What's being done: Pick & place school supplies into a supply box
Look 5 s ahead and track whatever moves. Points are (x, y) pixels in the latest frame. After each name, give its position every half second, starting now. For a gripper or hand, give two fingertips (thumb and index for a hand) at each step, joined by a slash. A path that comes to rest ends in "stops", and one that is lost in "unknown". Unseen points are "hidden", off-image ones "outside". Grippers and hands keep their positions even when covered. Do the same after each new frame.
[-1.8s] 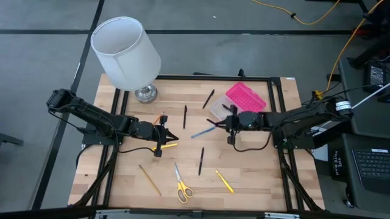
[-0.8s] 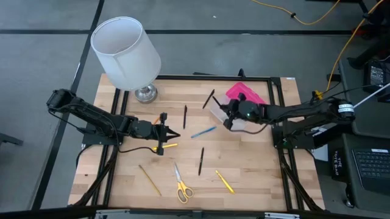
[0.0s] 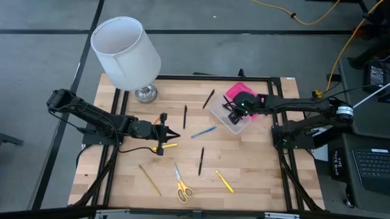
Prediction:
black pen: (229, 104) (226, 112) (224, 117) stops
robot's left gripper: (180, 136)/(180, 136) (180, 136)/(180, 136) (180, 136)/(180, 136) (180, 136)/(179, 136) (179, 136)/(179, 136) (179, 135)/(179, 135) (172, 133)/(172, 133) (172, 132)/(172, 132) (173, 134)/(173, 134) (173, 124)/(173, 124) (173, 123)/(173, 123)
robot's right gripper: (233, 110)/(233, 109) (231, 116)/(231, 115) (231, 116)/(232, 115) (231, 116)/(232, 115) (230, 117)/(232, 115) (229, 115)/(232, 113) (224, 105)/(224, 105) (215, 92)/(215, 91) (213, 85)/(213, 85) (206, 82)/(206, 82) (207, 84)/(207, 83)

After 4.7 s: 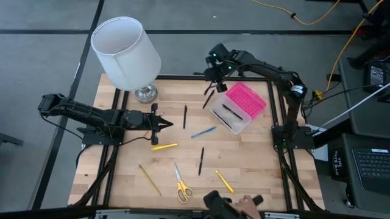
human hand: (232, 205)/(246, 196) (224, 200)/(240, 194) (222, 200)/(242, 195) (222, 200)/(243, 195) (220, 200)/(236, 194) (217, 201)/(231, 194) (216, 200)/(229, 195) (216, 200)/(228, 195) (216, 201)/(228, 196) (217, 202)/(228, 197) (219, 208)/(230, 203)
robot's right gripper: (207, 81)/(207, 81) (207, 85)/(206, 84) (206, 86)/(205, 84) (208, 89)/(205, 84) (208, 96)/(205, 92) (210, 99)/(206, 94) (211, 100)/(208, 96) (211, 100)/(208, 97) (210, 99)/(209, 99) (210, 98)/(209, 98) (210, 93)/(209, 93)

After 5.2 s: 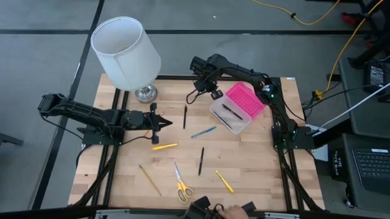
black pen: (205, 91) (206, 87) (207, 86) (209, 86) (211, 87) (220, 94) (220, 102) (227, 107) (232, 110) (232, 112) (230, 113)
human hand: (219, 211)/(230, 206) (232, 215)/(241, 210) outside outside outside outside outside outside outside outside outside
robot's right gripper: (209, 92)/(208, 91) (209, 90)/(209, 90) (209, 84)/(208, 83) (208, 88)/(208, 87) (213, 88)/(213, 87) (219, 94)/(219, 93) (220, 103)/(220, 103) (228, 111)/(228, 110) (236, 115)/(236, 115) (233, 115)/(233, 114) (230, 117)/(231, 116)

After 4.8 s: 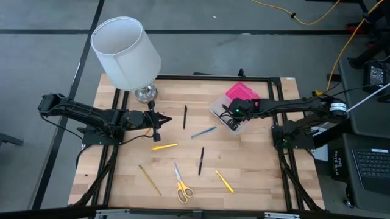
robot's left gripper: (172, 119)/(172, 119) (172, 119)/(172, 119) (172, 119)/(172, 119) (172, 119)/(172, 119) (171, 119)/(171, 119) (162, 126)/(162, 126) (159, 129)/(159, 129) (150, 127)/(152, 129) (144, 126)/(147, 129) (148, 125)/(151, 128) (149, 126)/(152, 128)
robot's right gripper: (231, 116)/(232, 116) (231, 116)/(232, 114) (230, 116)/(232, 114) (228, 109)/(228, 108) (226, 113)/(226, 113) (224, 111)/(224, 110) stops

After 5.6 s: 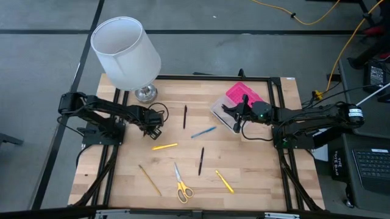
orange pencil: hidden hidden hidden hidden (186, 120) (187, 120) (188, 121) (190, 122) (196, 119) stops
robot's left gripper: (148, 127)/(151, 130) (149, 129)/(150, 131) (150, 130)/(150, 130) (159, 126)/(160, 126) (179, 123)/(179, 124) (184, 124)/(184, 124) (185, 123)/(185, 124) (189, 124)/(189, 124) (196, 121)/(196, 121) stops
robot's right gripper: (224, 111)/(224, 110) (224, 111)/(224, 110) (224, 111)/(224, 110) (224, 111)/(224, 110) (224, 111)/(224, 110) (224, 111)/(224, 110) (224, 111)/(224, 110) (220, 113)/(220, 112) (214, 117)/(214, 116) (202, 121)/(202, 119) (199, 122)/(199, 115)

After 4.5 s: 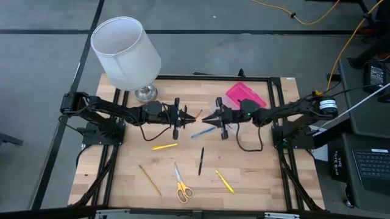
orange pencil: (197, 117) (197, 117) (197, 115) (197, 116) (197, 116) (197, 117) (197, 119) (197, 113) (205, 103) (215, 100) (222, 105)
robot's left gripper: (196, 120)/(196, 120) (196, 120)/(196, 120) (196, 117)/(196, 118) (196, 118)/(196, 118) (196, 118)/(196, 118) (196, 119)/(196, 121) (195, 122)/(195, 128) (183, 128)/(183, 133) stops
robot's right gripper: (202, 121)/(202, 119) (199, 122)/(199, 115) (198, 120)/(197, 113) (193, 120)/(193, 113) (193, 117)/(193, 115) (193, 118)/(193, 116) (193, 120)/(193, 119) (194, 114)/(194, 113) (203, 105)/(204, 104) (217, 103)/(218, 103) (224, 109)/(225, 109)

